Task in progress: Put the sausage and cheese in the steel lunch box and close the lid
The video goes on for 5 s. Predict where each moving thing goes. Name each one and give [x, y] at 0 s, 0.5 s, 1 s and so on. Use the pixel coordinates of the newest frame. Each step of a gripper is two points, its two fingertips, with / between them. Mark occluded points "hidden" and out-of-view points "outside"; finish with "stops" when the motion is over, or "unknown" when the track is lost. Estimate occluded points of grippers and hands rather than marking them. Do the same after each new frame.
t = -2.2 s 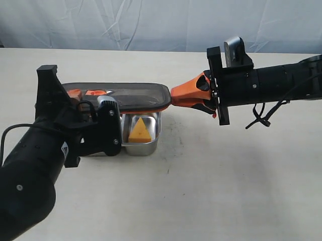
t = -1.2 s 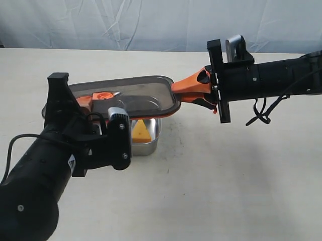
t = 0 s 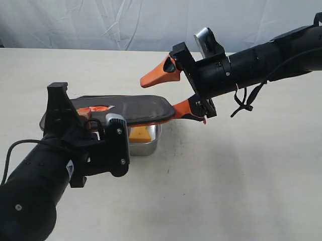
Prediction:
transparent lid with orange valve: [109, 111] [114, 101] [114, 102] [111, 101] [108, 98] [110, 96] [115, 94] [126, 101] [123, 95] [126, 66] [128, 55]
robot's left gripper: [89, 112]/[90, 120] [93, 109]/[94, 117] [94, 117]/[97, 126] [93, 117]/[101, 140] [86, 119]/[98, 142] [76, 129]/[93, 158] [42, 140]/[67, 162] [2, 118]/[35, 132] outside/[28, 128] [2, 118]/[35, 131] [3, 118]/[35, 132]
robot's right gripper: [139, 83]/[161, 113] [145, 95]/[152, 106] [142, 94]/[149, 103] [133, 88]/[138, 94] [130, 80]/[134, 85] [129, 71]/[133, 76] [137, 77]/[141, 82] [148, 83]/[153, 88] [143, 83]/[148, 88] [147, 44]/[153, 50] [144, 35]/[150, 41]

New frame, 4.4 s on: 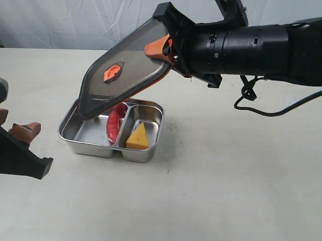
transparent lid with orange valve: [126, 68] [128, 57] [128, 52] [134, 64] [138, 76] [123, 74] [109, 73] [109, 89] [113, 110] [111, 110] [108, 106]
robot's left gripper: [2, 116]/[35, 129] [3, 118]/[35, 132] [3, 118]/[35, 132] [3, 118]/[35, 132] [3, 118]/[35, 132] [3, 118]/[35, 132] [3, 118]/[35, 132] [3, 119]/[35, 132] [3, 119]/[35, 132] [3, 119]/[35, 132] [11, 119]/[43, 133]
robot's right gripper: [147, 50]/[153, 56] [144, 35]/[150, 41] [147, 29]/[154, 35] [162, 45]/[168, 50] [151, 57]/[159, 61] [163, 50]/[171, 53] [134, 67]/[138, 73] [147, 98]/[150, 104] [136, 112]/[139, 117] [135, 103]/[138, 108] [130, 109]/[133, 114]

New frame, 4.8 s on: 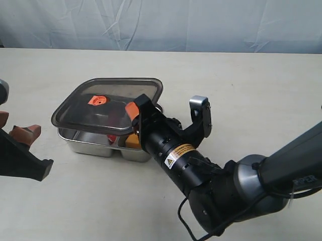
transparent lid with orange valve: [108, 105] [109, 108] [109, 111] [110, 114] [111, 119] [114, 123] stops
robot's left gripper: [3, 118]/[35, 132] [13, 119]/[45, 133] [13, 119]/[45, 133] [14, 119]/[46, 133] [15, 119]/[46, 133] [15, 119]/[46, 133] [15, 120]/[46, 134] [17, 120]/[48, 134] stops
robot's right gripper: [131, 105]/[134, 110] [133, 115]/[137, 120] [133, 120]/[137, 124] [132, 121]/[136, 125] [123, 124]/[139, 139] [126, 125]/[145, 140] [132, 130]/[152, 144] [146, 140]/[167, 152] [147, 132]/[169, 142] [150, 131]/[172, 141] [161, 132]/[161, 132]

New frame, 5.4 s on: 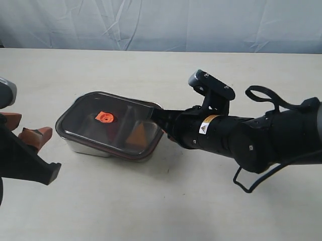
robot's left gripper: [18, 120]/[49, 134] [18, 119]/[48, 135] [4, 85]/[36, 103] [12, 83]/[44, 102] [10, 84]/[42, 103] [5, 87]/[37, 105] outside/[20, 111] outside/[26, 105] [28, 91]/[53, 105] [38, 87]/[62, 103] [48, 101]/[68, 117]
robot's right gripper: [165, 126]/[166, 126] [161, 123]/[161, 123] [178, 144]/[178, 144] [165, 137]/[165, 137] [163, 131]/[163, 131] [164, 131]/[164, 131] [167, 140]/[167, 140] [132, 163]/[132, 163] [127, 164]/[127, 164] [129, 164]/[129, 164] [131, 165]/[131, 165]

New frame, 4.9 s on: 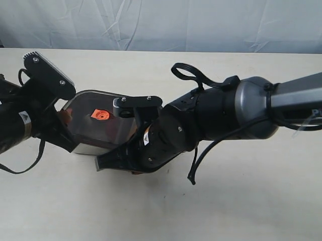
yellow cheese wedge: [137, 133] [137, 132] [138, 130] [138, 128] [138, 127] [138, 127] [138, 127] [138, 125] hidden hidden hidden
robot's left gripper: [49, 98]/[69, 115] [59, 106]/[78, 123] [60, 112]/[78, 128] [60, 110]/[78, 126] [58, 104]/[78, 121] [52, 92]/[74, 108] [53, 92]/[74, 108] [52, 93]/[74, 108] [53, 94]/[74, 109] [63, 114]/[81, 130] [62, 120]/[80, 134]
robot's right gripper: [130, 165]/[130, 165] [132, 164]/[132, 164] [136, 157]/[136, 157] [144, 156]/[144, 156] [145, 156]/[145, 156] [140, 157]/[140, 157] [146, 150]/[146, 150] [150, 144]/[150, 144] [155, 141]/[155, 141] [145, 121]/[145, 121] [147, 132]/[147, 132]

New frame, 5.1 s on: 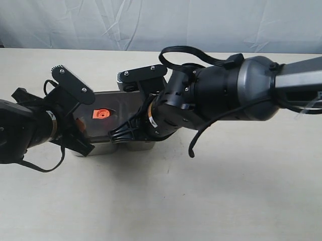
robot's left gripper: [62, 119]/[79, 134] [63, 119]/[80, 135] [65, 115]/[81, 131] [63, 110]/[82, 125] [65, 116]/[82, 131] [68, 117]/[85, 132] [61, 96]/[82, 109] [14, 80]/[43, 89] outside outside outside
robot's right gripper: [148, 132]/[148, 132] [150, 142]/[150, 142] [155, 140]/[155, 140] [158, 92]/[158, 92] [149, 95]/[149, 95] [152, 97]/[152, 97] [165, 58]/[165, 58] [206, 72]/[206, 72] [244, 166]/[244, 166] [192, 154]/[192, 154] [167, 144]/[167, 144]

